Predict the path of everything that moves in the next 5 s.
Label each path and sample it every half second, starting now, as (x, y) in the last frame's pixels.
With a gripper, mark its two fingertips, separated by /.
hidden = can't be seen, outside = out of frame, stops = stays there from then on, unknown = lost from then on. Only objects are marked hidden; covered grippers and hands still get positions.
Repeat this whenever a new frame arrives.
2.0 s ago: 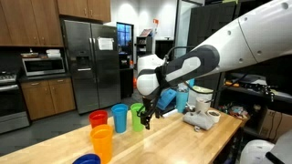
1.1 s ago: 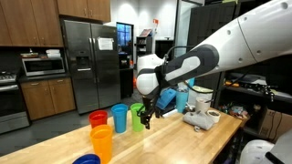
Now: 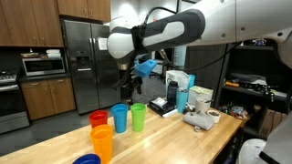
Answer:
gripper: (139, 93)/(131, 103) (144, 75)/(139, 82) (144, 74)/(139, 81) (144, 74)/(139, 80) (142, 77)/(137, 83) (126, 91)/(118, 97) (122, 96)/(114, 101) (120, 101)/(111, 107) (118, 108)/(109, 115) (118, 108)/(109, 115) (111, 114)/(101, 122)

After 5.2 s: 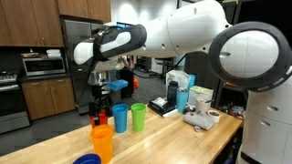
gripper: (107, 118)/(98, 126) (107, 118)/(97, 127) (107, 119)/(98, 128) (108, 121)/(98, 129) (108, 120)/(98, 129) (108, 122)/(99, 131) stops

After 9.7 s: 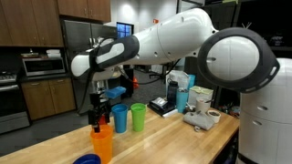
gripper: (108, 123)/(99, 132) (108, 124)/(99, 133) (108, 124)/(99, 133) (106, 126)/(94, 136) (106, 126)/(93, 137) (106, 126)/(93, 137) (110, 131)/(98, 142) stops

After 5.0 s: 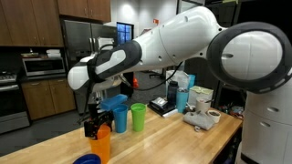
gripper: (110, 132)/(97, 143) (112, 130)/(96, 143) (112, 131)/(96, 143) (111, 131)/(94, 142) (111, 134)/(91, 144) (110, 135)/(90, 144) (110, 135)/(90, 144) (114, 131)/(94, 141) (118, 136)/(97, 149) stops

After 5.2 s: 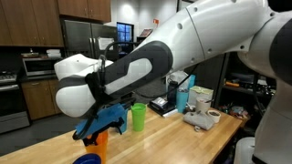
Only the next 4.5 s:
gripper: (120, 134)/(100, 147) (131, 121)/(113, 133) (132, 120)/(114, 132) (131, 123)/(113, 135) (140, 119)/(123, 131) (140, 120)/(123, 132) (137, 112)/(120, 123) (128, 111)/(112, 123) (125, 113)/(110, 126) (124, 113)/(109, 126)

